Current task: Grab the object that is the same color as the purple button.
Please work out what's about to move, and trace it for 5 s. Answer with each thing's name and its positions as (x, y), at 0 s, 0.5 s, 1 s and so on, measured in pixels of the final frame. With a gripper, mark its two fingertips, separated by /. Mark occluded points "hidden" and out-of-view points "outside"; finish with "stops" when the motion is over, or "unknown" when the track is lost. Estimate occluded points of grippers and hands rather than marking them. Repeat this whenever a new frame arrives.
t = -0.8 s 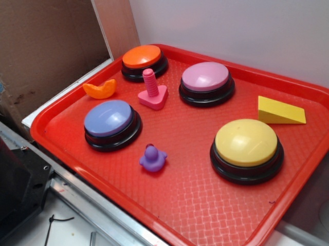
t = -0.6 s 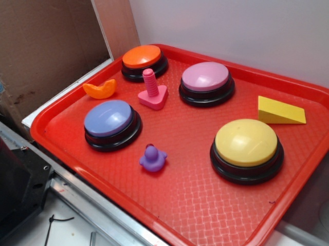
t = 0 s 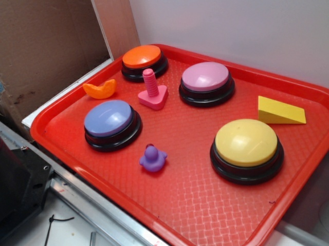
purple rubber duck: (153, 159) (153, 159) (153, 159) (153, 159) (153, 159) hidden (153, 159) (153, 161) (150, 155) (125, 124) (69, 79)
black robot gripper: outside outside (100, 105)/(107, 87) (114, 118)/(120, 98) (129, 132)/(134, 110) (148, 166)/(153, 139) (143, 174)/(151, 147) (142, 176)/(150, 154) (142, 170)/(149, 152) (119, 142)/(126, 124) (66, 103)/(72, 86)

